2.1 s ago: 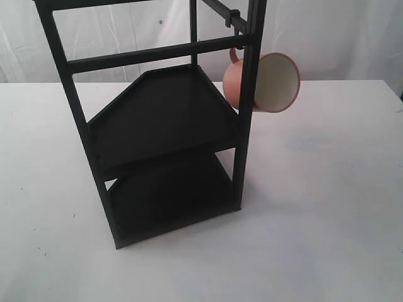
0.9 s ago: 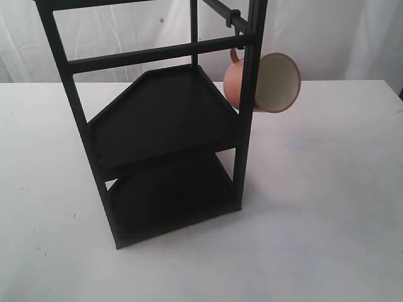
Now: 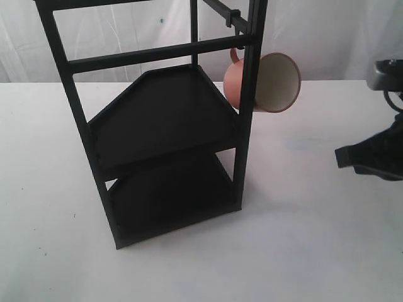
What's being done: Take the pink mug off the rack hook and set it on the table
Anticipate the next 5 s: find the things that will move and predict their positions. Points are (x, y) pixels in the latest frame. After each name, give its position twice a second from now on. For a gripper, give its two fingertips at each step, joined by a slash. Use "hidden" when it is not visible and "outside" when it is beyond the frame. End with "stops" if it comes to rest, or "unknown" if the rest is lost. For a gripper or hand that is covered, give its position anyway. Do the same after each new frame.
pink mug: (261, 82) (261, 82) (261, 82) (261, 82) (261, 82) (261, 82) (262, 82) (264, 80) (271, 72) (283, 74) (317, 88)
robot's right gripper: (359, 166)/(359, 166) (353, 121)/(353, 121) (350, 93)/(350, 93) (305, 63)/(325, 61) (293, 75)/(319, 74) (280, 84)/(303, 82) (280, 85)/(294, 85) (285, 83)/(288, 83) (289, 70)/(291, 70) (311, 70)/(315, 70) (336, 77)/(339, 77)

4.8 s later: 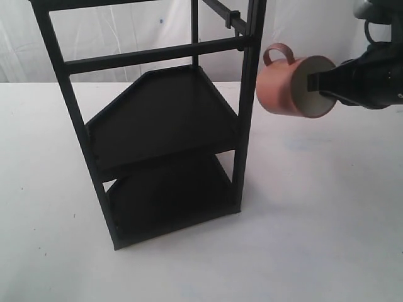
pink mug: (295, 85) (348, 93) (375, 116) (368, 169) (338, 177) (310, 189) (301, 198) (292, 207) (284, 214) (282, 216) (280, 218)
robot's right gripper: (324, 87)/(327, 87) (380, 80)/(384, 80) outside outside (371, 169)/(375, 168) (334, 177)/(337, 176) (330, 206)/(333, 204) (314, 201)/(317, 200) (304, 201)/(307, 200) (303, 205)/(305, 204) (302, 205)/(305, 204)

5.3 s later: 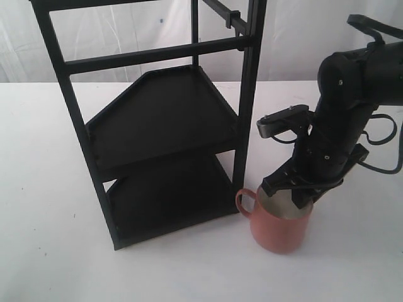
robot's right gripper: (297, 205)/(307, 201) (301, 178)/(312, 174) (390, 142)/(390, 142) outside outside outside outside outside outside outside outside

